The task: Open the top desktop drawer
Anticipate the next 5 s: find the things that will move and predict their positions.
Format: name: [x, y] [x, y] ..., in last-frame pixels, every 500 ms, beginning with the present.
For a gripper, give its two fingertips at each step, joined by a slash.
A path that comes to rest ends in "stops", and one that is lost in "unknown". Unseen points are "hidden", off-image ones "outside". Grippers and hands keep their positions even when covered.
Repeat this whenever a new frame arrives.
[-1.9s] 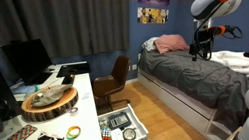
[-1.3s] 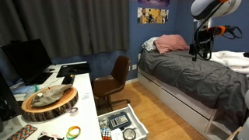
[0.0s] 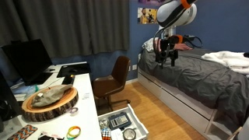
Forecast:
gripper: [172, 66]/[162, 69] [156, 66]/[143, 67] [154, 66]/[141, 67] [151, 68]/[139, 70] [136, 84]/[124, 86] [126, 93]/[115, 95] [123, 103]/[112, 103] [123, 106]/[113, 106] [122, 107]/[112, 107] [116, 114]/[106, 114] [112, 118]/[103, 117]

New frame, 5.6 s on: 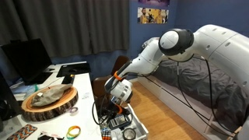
gripper: [107, 123]/[98, 122] [106, 124]/[97, 122] [103, 126]/[96, 121] [102, 128]/[95, 123] [101, 128]/[95, 123] [101, 128]/[95, 123] [102, 126]/[95, 122] [105, 123]/[97, 121] [109, 123]/[99, 123] [110, 123]/[100, 121] [110, 119]/[101, 115]

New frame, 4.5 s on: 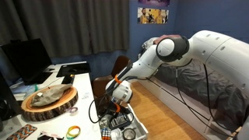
gripper: [110, 122]/[100, 120] [109, 119]/[100, 115] [106, 121]/[98, 117] [105, 126]/[97, 121] [103, 126]/[96, 121] [102, 126]/[95, 121] [103, 125]/[96, 121] [105, 123]/[97, 120] [106, 122]/[97, 120] [107, 121]/[98, 119] [116, 121]/[106, 121]

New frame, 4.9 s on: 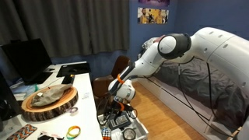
white desk drawer with yellow notepad: hidden hidden hidden hidden hidden hidden hidden [92, 128] [99, 126] [105, 125] [112, 123]
gripper: [114, 121]/[105, 120] [119, 123]/[110, 122] [112, 120]/[104, 117] [107, 126]/[99, 121] [104, 127]/[96, 123] [105, 125]/[96, 122] [107, 124]/[98, 122] [111, 121]/[100, 121] [124, 118]/[114, 120] [126, 113]/[117, 116] [131, 111]/[121, 114]

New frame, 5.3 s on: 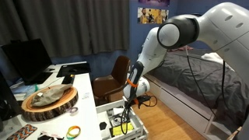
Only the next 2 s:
white desk drawer with yellow notepad: [116, 122] [119, 121] stops
gripper: [138, 108]/[129, 111] [142, 106]/[133, 109] [144, 104]/[135, 108] [135, 96]/[125, 100] [130, 94]/[120, 99]

